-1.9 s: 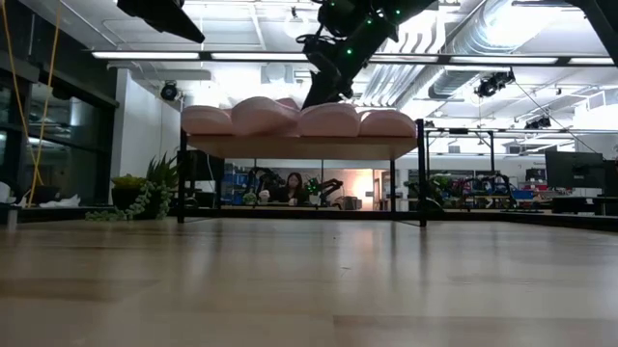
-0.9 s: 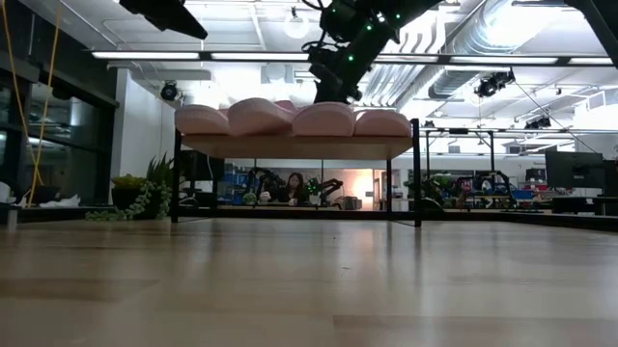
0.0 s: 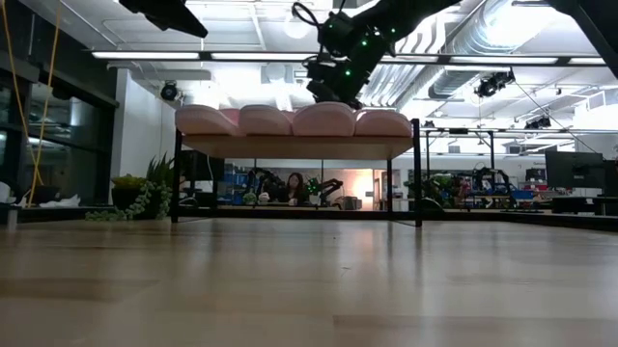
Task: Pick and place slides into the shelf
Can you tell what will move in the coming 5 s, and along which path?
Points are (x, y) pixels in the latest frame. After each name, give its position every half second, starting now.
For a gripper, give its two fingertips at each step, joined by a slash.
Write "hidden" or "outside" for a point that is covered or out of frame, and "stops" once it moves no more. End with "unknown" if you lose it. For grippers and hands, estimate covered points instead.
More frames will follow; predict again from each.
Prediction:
robot's left gripper: (208, 35)/(206, 33) (208, 36)/(206, 34) (196, 8)/(193, 5) outside outside outside outside outside outside outside outside
robot's right gripper: (315, 134)/(320, 134) (301, 113)/(307, 115) (300, 44)/(302, 50) outside outside outside outside outside outside outside outside

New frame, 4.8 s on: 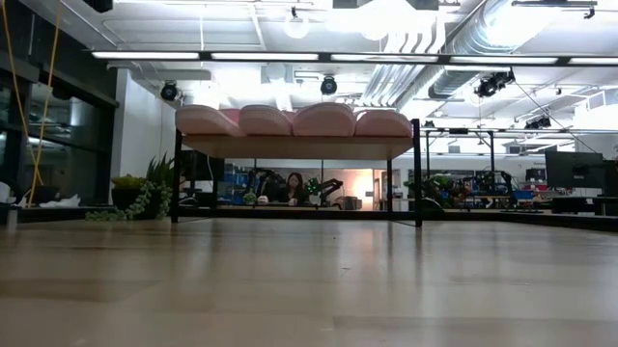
robot's left gripper: outside outside outside outside (141, 33)/(132, 27) (142, 36)/(132, 31) (143, 54)/(134, 49) (147, 86)/(139, 83) (146, 87)/(138, 83) (146, 95)/(138, 91) (146, 95)/(138, 91)
robot's right gripper: outside outside outside outside outside outside/(507, 8) outside/(515, 6) (501, 58)/(492, 65) (505, 95)/(496, 101) stops

